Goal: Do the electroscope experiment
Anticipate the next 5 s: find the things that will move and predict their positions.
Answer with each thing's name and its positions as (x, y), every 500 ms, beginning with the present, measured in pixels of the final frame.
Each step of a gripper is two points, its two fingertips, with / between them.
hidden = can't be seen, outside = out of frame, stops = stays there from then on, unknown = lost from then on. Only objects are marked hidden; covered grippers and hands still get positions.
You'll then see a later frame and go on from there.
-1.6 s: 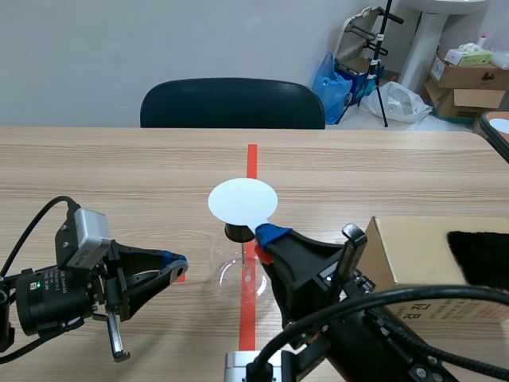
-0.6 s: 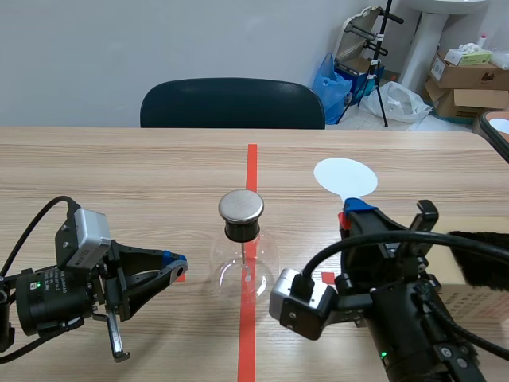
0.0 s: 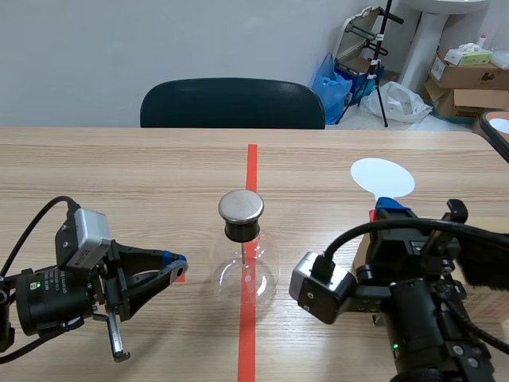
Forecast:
white paddle with red-taped handle: (382, 192) (304, 203) (252, 212) (247, 215) (255, 211) (305, 198) (358, 191) (373, 191) stops
robot's right gripper: (376, 212)/(376, 211) (307, 222)/(307, 221) (260, 243)/(260, 242) (260, 243)/(260, 242) (260, 243)/(260, 242) (311, 220)/(311, 219) (363, 212)/(364, 211) (369, 212)/(370, 211) stops

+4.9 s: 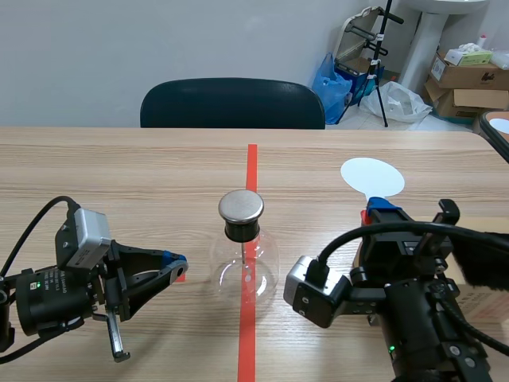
white paddle with red-taped handle: (373, 191) (373, 191) (373, 191) (373, 191) (373, 191) (367, 204) (379, 196) (410, 217) (437, 234) (453, 237) (439, 255)
robot's left gripper: (185, 262)/(185, 262) (185, 262)/(185, 262) (185, 262)/(185, 262) (185, 262)/(185, 262) (185, 263)/(185, 263) (185, 263)/(185, 263) (185, 264)/(185, 264) (185, 264)/(185, 264) (150, 273)/(150, 273) (107, 301)/(107, 301) (83, 259)/outside
robot's right gripper: (369, 212)/(370, 211) (369, 212)/(370, 211) (369, 212)/(370, 211) (369, 212)/(370, 211) (369, 212)/(370, 211) (365, 221)/(365, 220) (369, 216)/(370, 215) (415, 236)/(416, 235) (441, 270)/(442, 269) (462, 265)/(463, 264) (449, 285)/(450, 284)

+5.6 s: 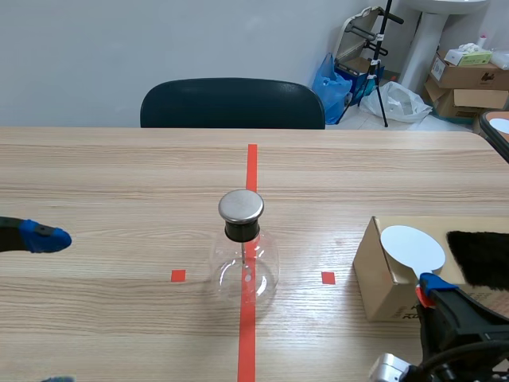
white paddle with red-taped handle: (415, 263) (421, 265) (424, 267) stops
robot's right gripper: (424, 288)/(425, 287) (431, 293)/(432, 292) (431, 293)/(432, 292) (413, 317)/(452, 263) stops

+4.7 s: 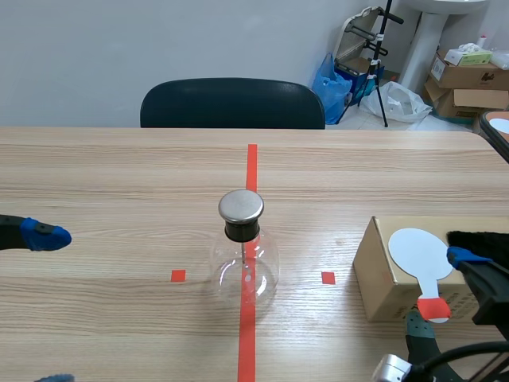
robot's left gripper: (66, 245)/(65, 371) (66, 245)/(65, 371) (66, 245)/(65, 371) (60, 230)/(62, 349) (42, 184)/(91, 250) (76, 157)/(145, 216) (70, 158)/(140, 213) (71, 161)/(141, 216) (71, 161)/(141, 217) (74, 172)/(142, 227) (74, 172)/(142, 227)
robot's right gripper: (413, 318)/(454, 262) (413, 318)/(454, 262) (414, 318)/(455, 262) (414, 322)/(455, 265) outside/(505, 337) (492, 373)/outside (451, 302)/outside (414, 225)/(488, 162) (420, 240)/(495, 180) stops

